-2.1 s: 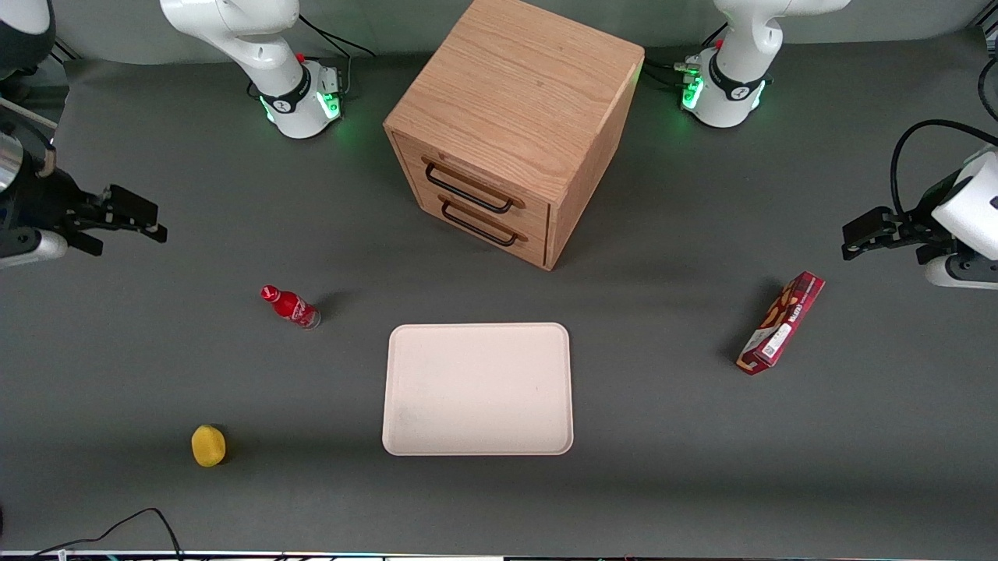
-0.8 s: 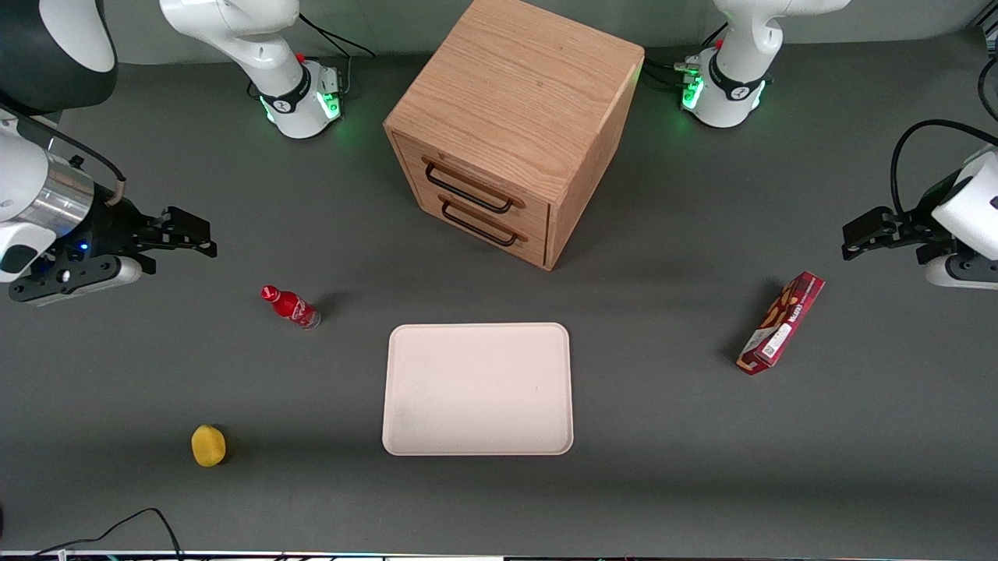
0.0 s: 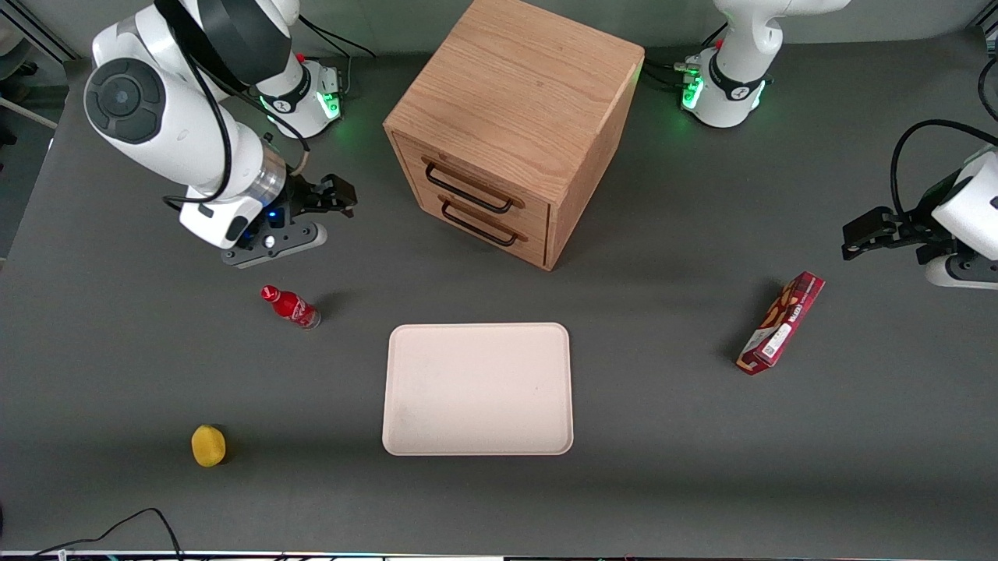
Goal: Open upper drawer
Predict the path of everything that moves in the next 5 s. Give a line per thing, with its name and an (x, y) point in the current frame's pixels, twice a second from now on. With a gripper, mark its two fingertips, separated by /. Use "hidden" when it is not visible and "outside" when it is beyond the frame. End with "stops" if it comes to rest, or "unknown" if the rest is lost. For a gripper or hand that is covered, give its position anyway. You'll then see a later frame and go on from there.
gripper: (294, 229)/(346, 214) (335, 214)/(379, 182) (383, 206)/(417, 165) (416, 217)/(446, 176) (429, 220)/(458, 179) (436, 223)/(464, 183) (438, 223)/(467, 184) (442, 225)/(471, 187) (444, 228)/(472, 191) (443, 231)/(471, 194) (439, 237)/(467, 200)

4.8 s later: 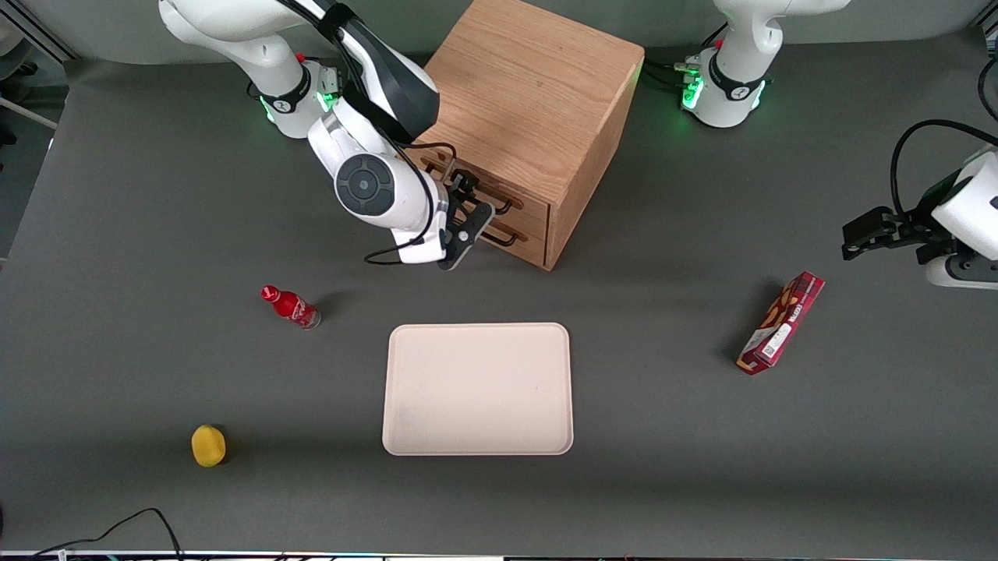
wooden upper drawer with black handle: (502, 129) (494, 142) (486, 157) (477, 172) (470, 184) (462, 196) (456, 208) (450, 218) (445, 226) (441, 233) (437, 240)
gripper: (442, 232)/(470, 195) (432, 250)/(462, 213) (429, 267)/(459, 230) (418, 282)/(449, 246) (409, 293)/(439, 257) (400, 305)/(431, 269) (382, 320)/(413, 284) (376, 328)/(407, 292) (372, 335)/(403, 299) (358, 348)/(389, 311) (350, 352)/(382, 315)

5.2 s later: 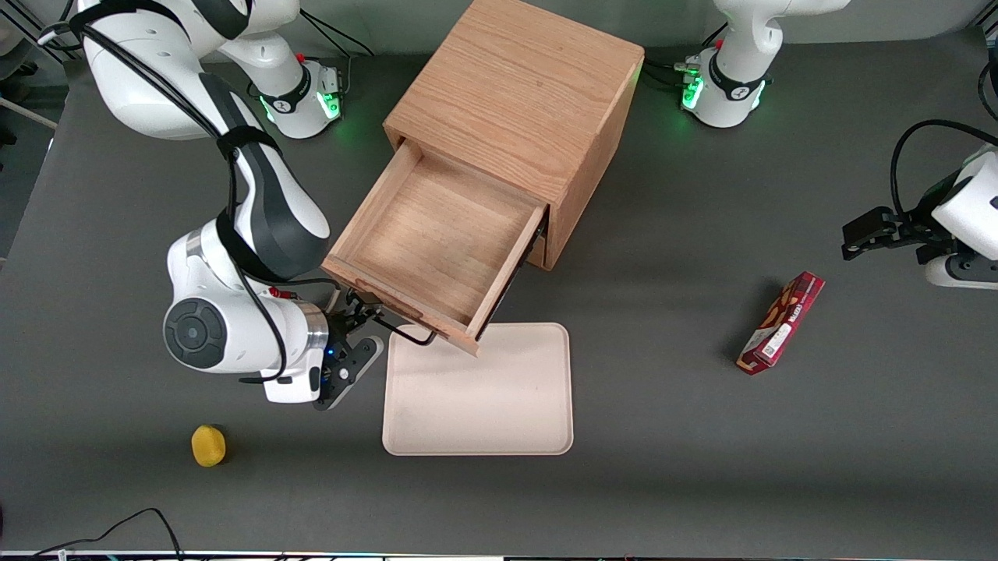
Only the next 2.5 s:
gripper: (346, 353)/(379, 314) (326, 346)/(360, 306) (227, 310)/(273, 274) (158, 233)/(219, 214) (118, 194)/(181, 185) (118, 185)/(179, 179)

